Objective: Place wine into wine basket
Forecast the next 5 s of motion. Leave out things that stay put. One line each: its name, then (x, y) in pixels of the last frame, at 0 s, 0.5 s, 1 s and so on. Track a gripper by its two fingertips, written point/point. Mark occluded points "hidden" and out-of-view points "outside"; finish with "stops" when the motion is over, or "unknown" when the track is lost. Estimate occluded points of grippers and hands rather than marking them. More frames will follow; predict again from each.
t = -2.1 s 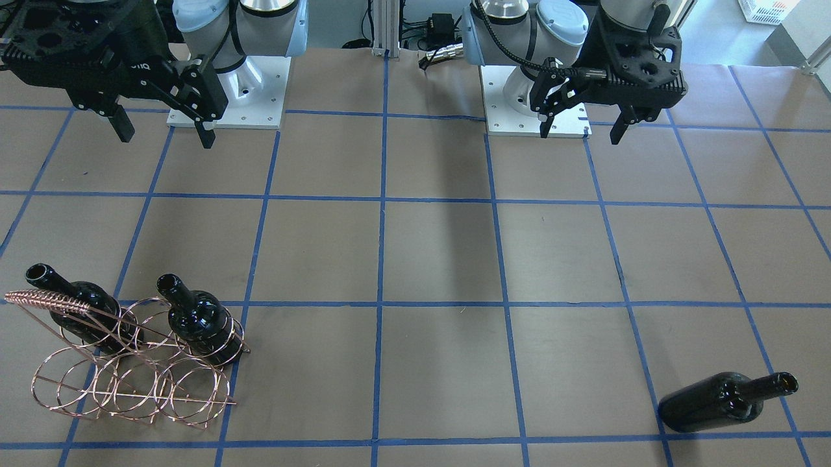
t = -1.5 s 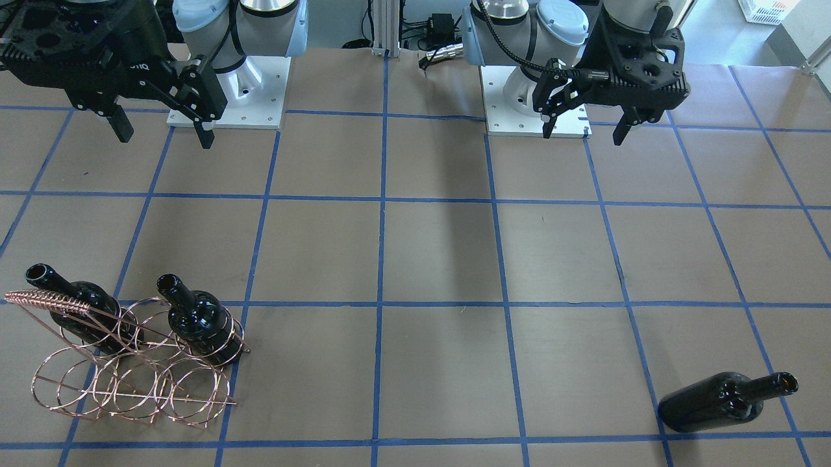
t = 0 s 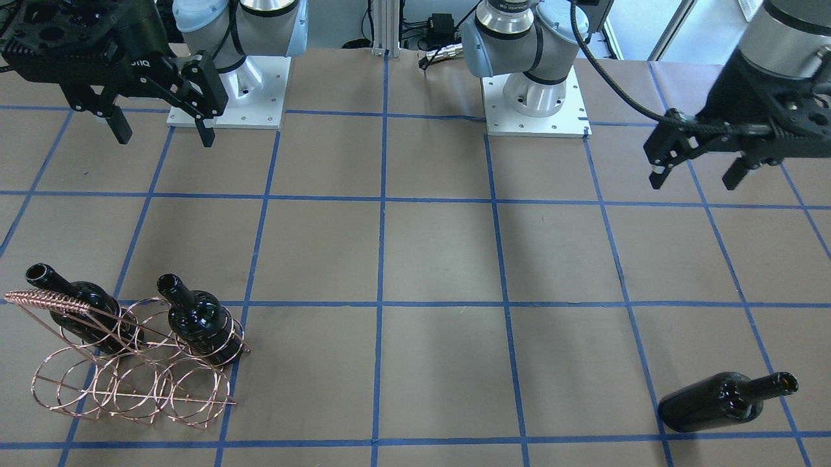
dark wine bottle: (718, 401) (718, 401) (718, 401) (718, 401) (718, 401) (718, 401) (718, 401) (717, 398) (698, 390) (620, 357) (534, 321)
robot's left gripper: (721, 186)/(653, 186) (781, 254)/(714, 252) (816, 327)/(750, 324) (812, 373)/(749, 371) (808, 395)/(746, 392) (793, 396)/(736, 392) (780, 395)/(735, 391) (766, 396)/(745, 394) (751, 385)/(728, 383) (633, 333)/(611, 333) (507, 274)/(485, 273)
robot's right gripper: (206, 145)/(129, 141) (206, 145)/(127, 142) (206, 144)/(127, 140) (205, 140)/(125, 137) (205, 137)/(125, 134) (207, 132)/(127, 130) (208, 131)/(128, 129) (210, 130)/(130, 128) (210, 124)/(130, 121) stops

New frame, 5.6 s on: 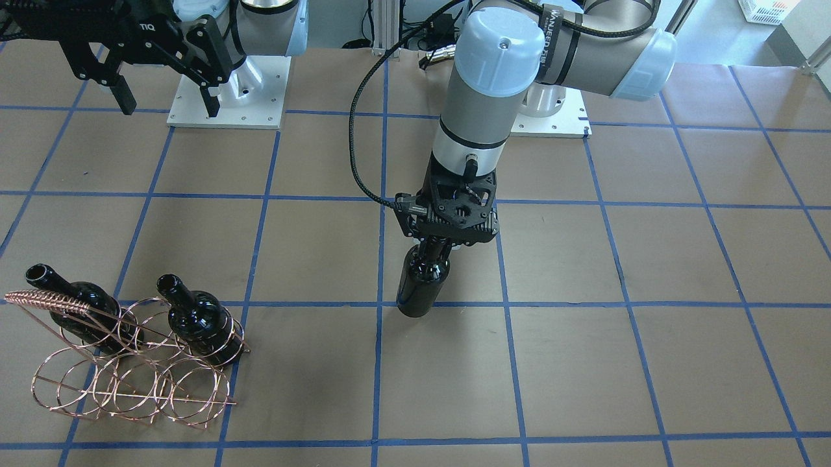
dark wine bottle: (425, 274) (417, 267) (412, 264) (408, 261) stops
robot's left gripper: (443, 256)/(422, 253) (430, 244)/(409, 241) (423, 242)/(404, 239) (420, 241)/(401, 237) (418, 242)/(399, 239) (422, 242)/(389, 236) (432, 227)/(378, 218) (429, 202)/(368, 191) (497, 208)/(433, 202) (613, 232)/(547, 227) (674, 241)/(609, 238)
robot's right gripper: (212, 116)/(133, 112) (213, 115)/(134, 112) (214, 115)/(136, 112) (214, 115)/(136, 112) (214, 115)/(136, 112) (214, 115)/(136, 113) (215, 116)/(138, 114) (218, 125)/(141, 123) (227, 167)/(151, 166) (328, 210)/(258, 207) (412, 225)/(350, 220)

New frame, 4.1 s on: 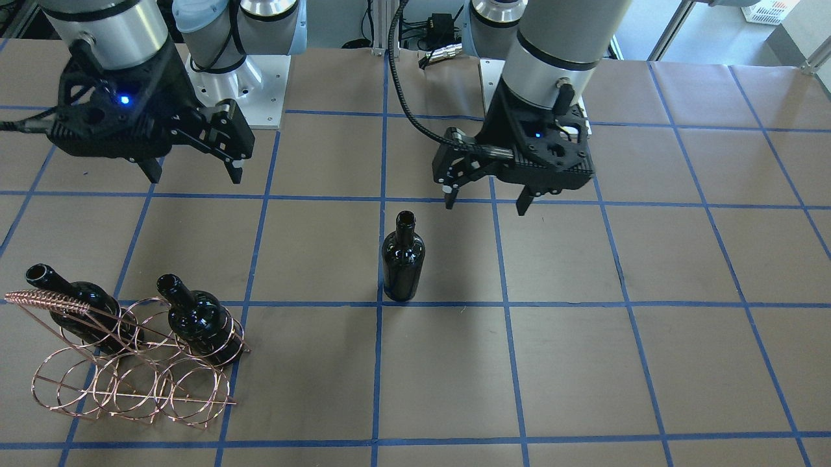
dark wine bottle: (403, 261) (403, 261) (403, 261) (403, 261) (403, 261) (394, 258) (384, 254) (311, 258) (222, 264) (133, 271) (110, 281)
robot's left gripper: (516, 212)/(450, 206) (630, 235)/(564, 231) (675, 242)/(611, 239) (674, 247)/(611, 244) (671, 248)/(608, 244) (686, 244)/(622, 241) (687, 255)/(624, 253) (701, 254)/(640, 255) (703, 252)/(643, 253) (696, 242)/(634, 243) (640, 214)/(576, 214)
robot's right gripper: (237, 177)/(161, 175) (348, 215)/(279, 211) (416, 226)/(355, 221) (421, 234)/(367, 230) (423, 233)/(378, 229) (411, 232)/(391, 230) (401, 223)/(380, 221) (293, 201)/(269, 199) (143, 178)/(116, 176) (85, 212)/(55, 210) (81, 248)/(50, 248)

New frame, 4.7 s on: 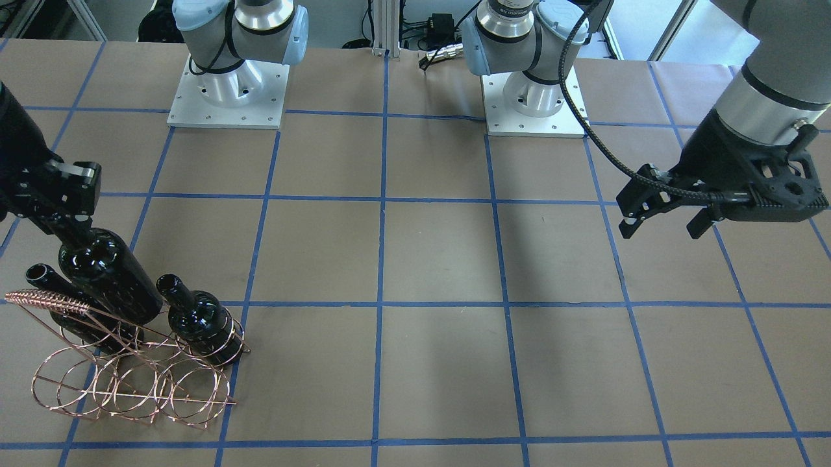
dark wine bottle: (106, 272) (112, 285) (117, 297) (125, 306) (137, 313) stops
robot's left gripper: (685, 234)/(622, 234) (630, 207)/(565, 207) (613, 185)/(547, 184) (602, 180)/(538, 178) stops
robot's right gripper: (81, 225)/(50, 225) (80, 254)/(50, 255) (85, 266)/(55, 267) (96, 269)/(67, 271) (114, 284)/(88, 287) (126, 288)/(101, 292) (127, 250)/(53, 256) (131, 167)/(47, 170) (183, 146)/(106, 141) (199, 147)/(123, 141) (199, 148)/(124, 142)

